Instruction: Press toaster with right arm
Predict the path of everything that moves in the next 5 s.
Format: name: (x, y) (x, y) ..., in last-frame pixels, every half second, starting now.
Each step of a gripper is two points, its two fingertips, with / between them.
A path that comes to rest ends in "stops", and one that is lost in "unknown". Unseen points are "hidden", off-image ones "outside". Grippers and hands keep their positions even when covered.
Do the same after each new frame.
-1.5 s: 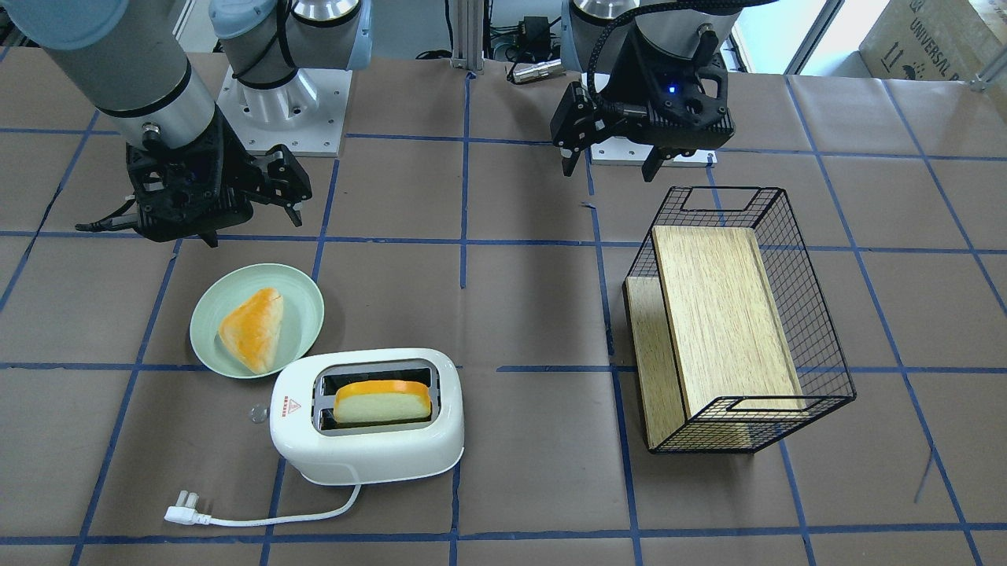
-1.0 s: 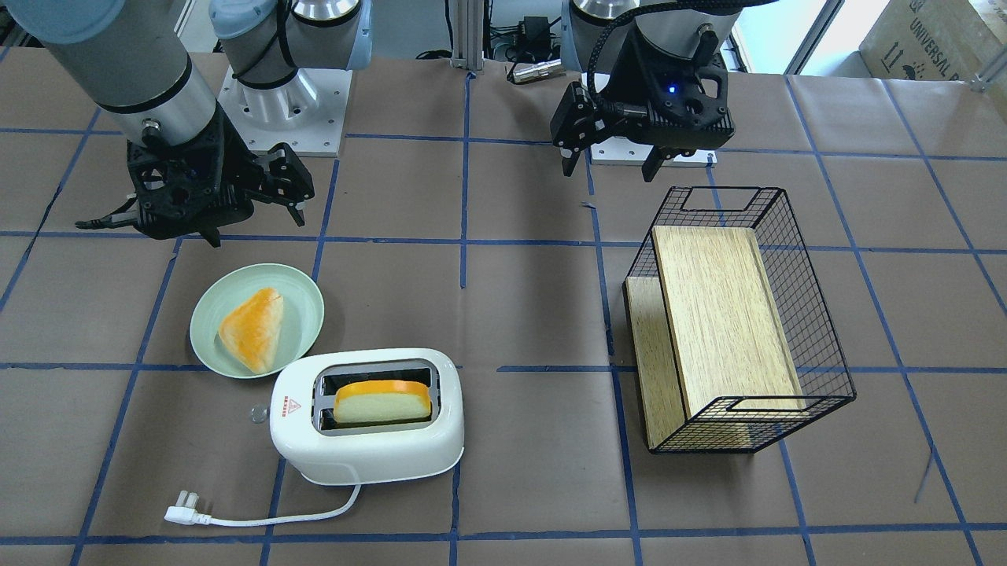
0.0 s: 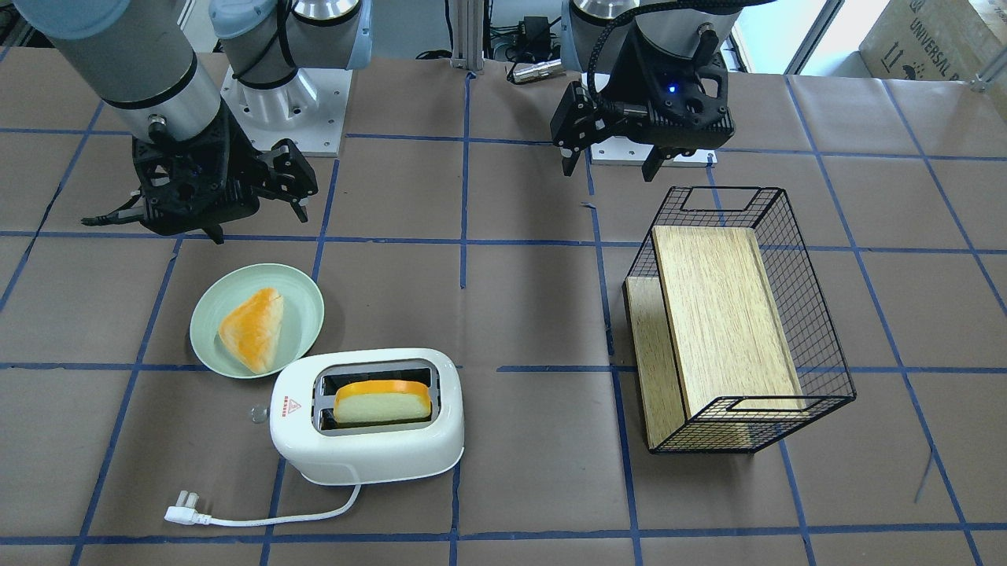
left gripper: (220, 242)/(305, 222) (222, 243)/(307, 221) (223, 244)/(308, 220) (216, 279)/(291, 244) (208, 323)/(268, 274) (223, 354)/(261, 317) (243, 382)/(257, 363) (248, 393)/(258, 382) (252, 402)/(260, 397) (254, 405)/(261, 400) (256, 409)/(262, 405)

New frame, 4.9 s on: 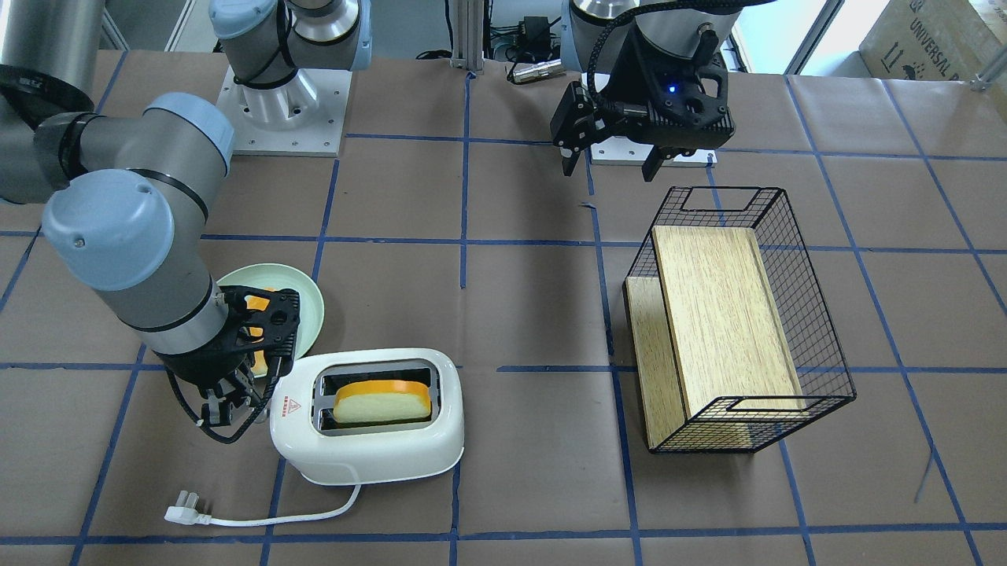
left gripper: (255, 407)/(261, 402) (258, 415)/(264, 410) (261, 422)/(268, 418) (263, 429)/(270, 424) (265, 434)/(271, 429) stops

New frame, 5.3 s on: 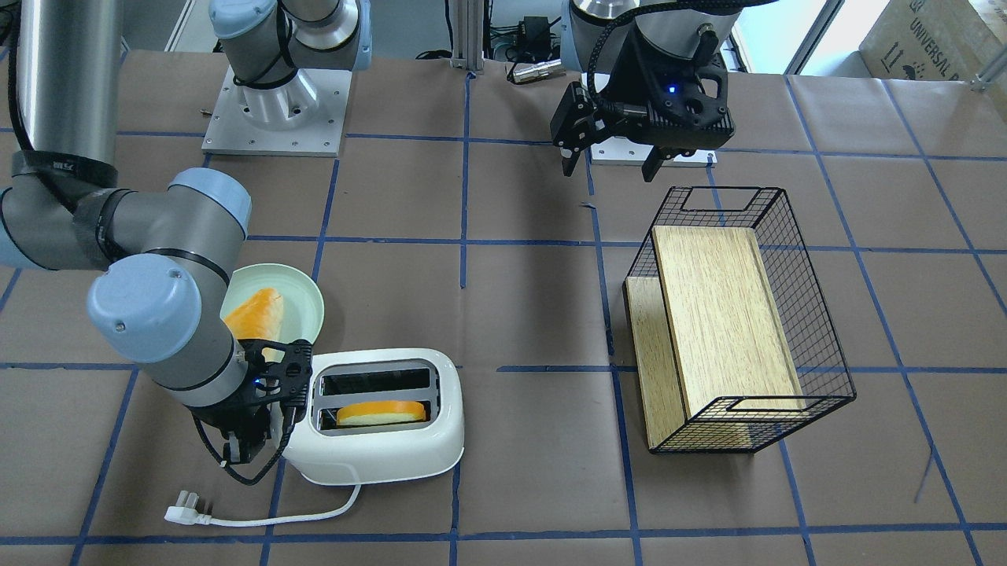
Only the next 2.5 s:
left gripper: (267, 440)/(274, 435) (246, 434)/(259, 412) (225, 428)/(244, 389) (201, 364)/(248, 315) (187, 258)/(268, 220) (189, 198)/(279, 182)

